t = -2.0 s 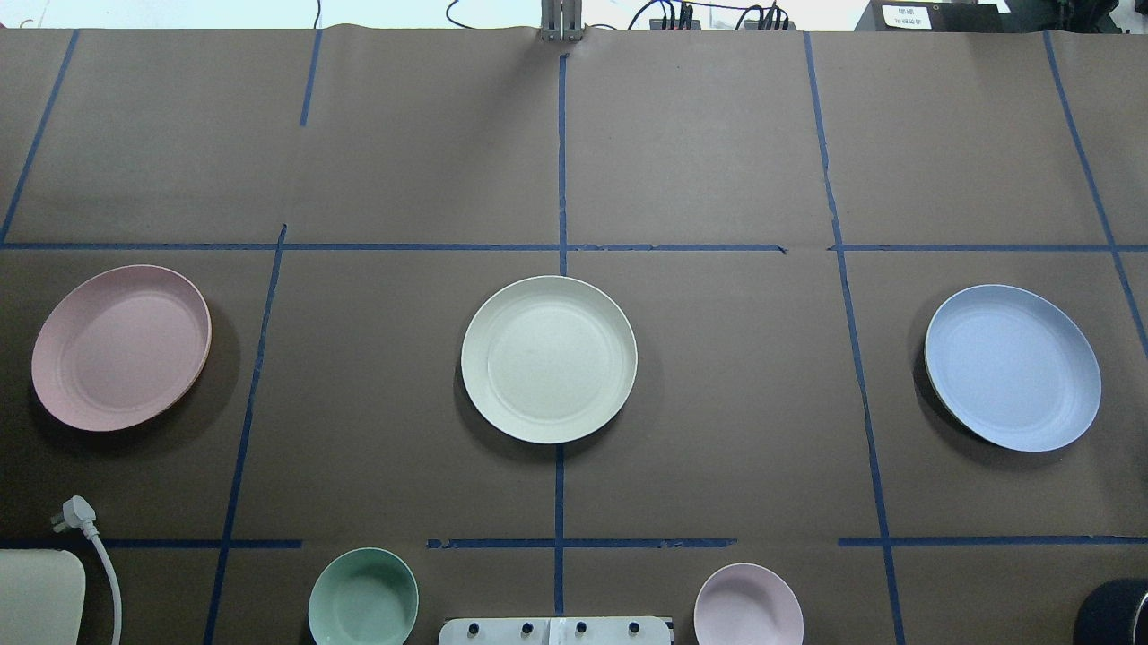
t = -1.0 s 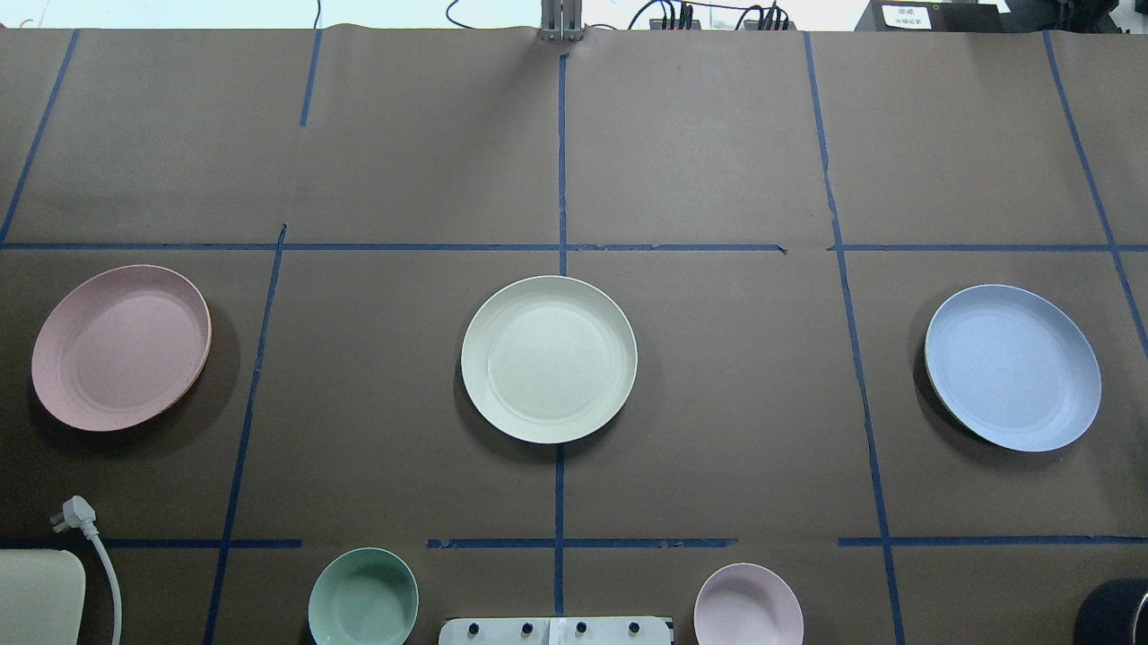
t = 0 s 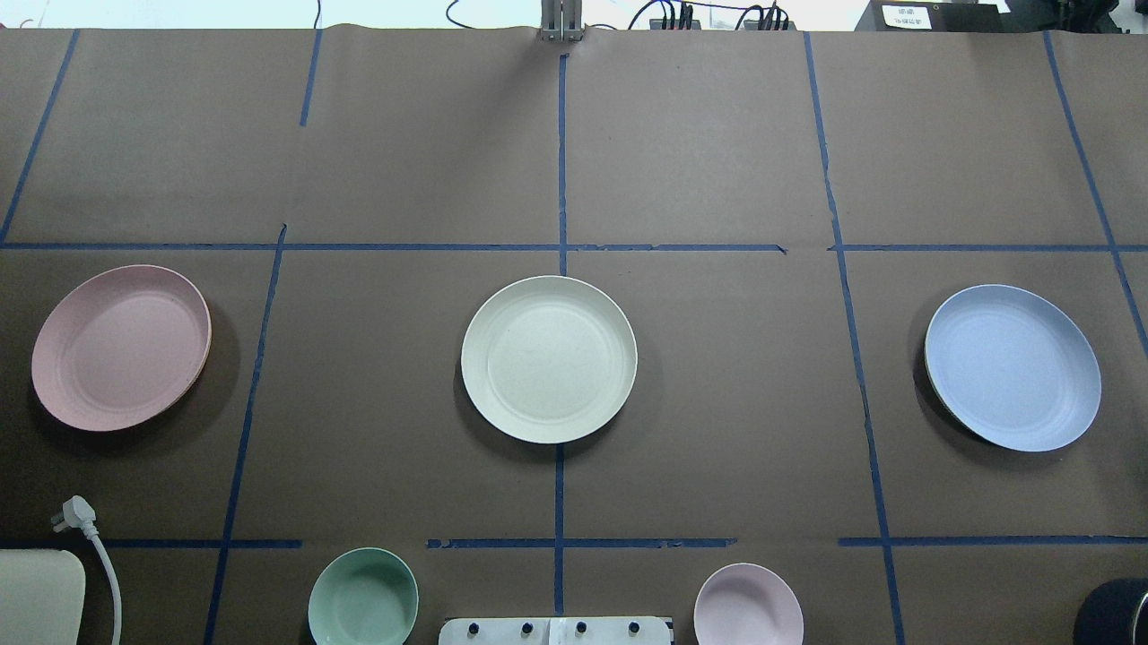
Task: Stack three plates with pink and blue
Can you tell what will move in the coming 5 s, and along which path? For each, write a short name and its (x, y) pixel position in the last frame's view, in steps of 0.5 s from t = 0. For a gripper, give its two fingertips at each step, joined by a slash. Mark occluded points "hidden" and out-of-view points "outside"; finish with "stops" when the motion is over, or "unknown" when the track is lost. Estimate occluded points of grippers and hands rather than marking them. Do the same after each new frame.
pink plate: (122, 348) (122, 348) (122, 348) (122, 348) (122, 349) (125, 362) (115, 347) (137, 292) (286, 231) (452, 288) (541, 336)
robot's left gripper: outside outside/(9, 315) outside/(61, 347) (20, 368)/(78, 362) (40, 371)/(61, 368) (48, 373)/(54, 372) (25, 357)/(28, 356) (27, 306)/(31, 305) (203, 251)/(206, 249) (409, 327)/(412, 325) (456, 359)/(459, 357)

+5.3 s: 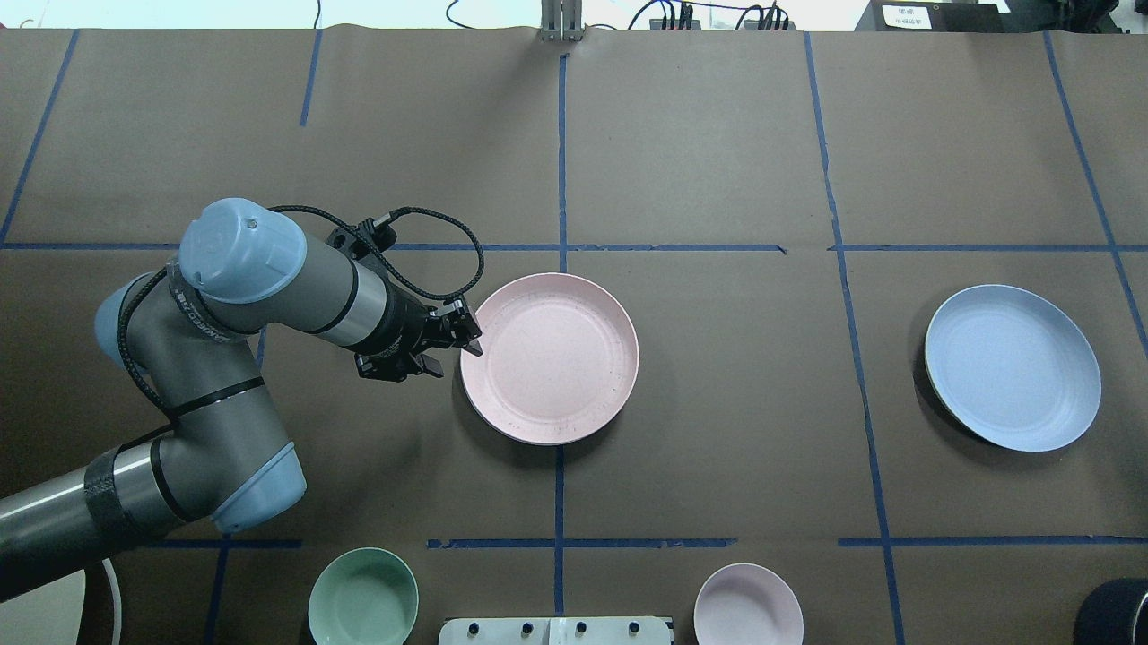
blue plate: (1012, 367) (1012, 367) (1012, 367) (1012, 367) (1012, 367) (1009, 366) (1000, 358) (981, 333) (912, 245) (764, 187) (627, 253)
robot's left gripper: (443, 368)/(475, 351) (420, 370)/(480, 336) (377, 352)/(445, 321) (322, 346)/(398, 320) (309, 339)/(386, 313) (302, 338)/(379, 313) (300, 339)/(377, 313) (287, 338)/(365, 316) (211, 301)/(291, 295) (109, 244)/(190, 250) (44, 214)/(122, 223)
robot's right gripper: outside outside outside (1078, 328)/(1138, 333) (1055, 352)/(1115, 356) (1060, 355)/(1086, 356) (1068, 353)/(1071, 353) (1059, 337)/(1062, 338) (1006, 253)/(1008, 254) (846, 191)/(849, 192) (705, 260)/(707, 261)

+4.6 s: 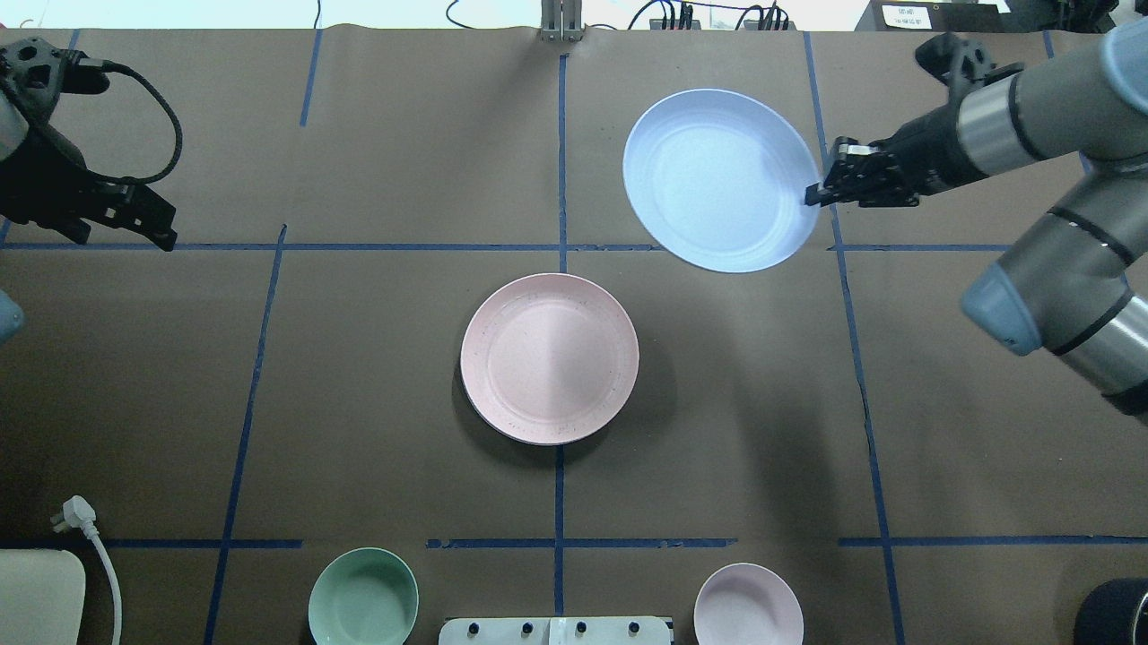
blue plate: (723, 181) (599, 274) (573, 308) (561, 333) (549, 357) stops
robot's left gripper: (91, 236)/(171, 243) (37, 212)/(114, 222) (26, 212)/(104, 221) (24, 214)/(101, 222) (23, 215)/(99, 223) outside/(69, 216) outside outside outside stops
robot's right gripper: (809, 198)/(812, 200) (683, 279)/(686, 280) (643, 318)/(646, 318) (634, 334)/(637, 335) (619, 336)/(651, 341) (643, 304)/(712, 317) (789, 232)/(861, 231) (979, 198)/(1051, 182) (1076, 217)/(1145, 203) outside outside

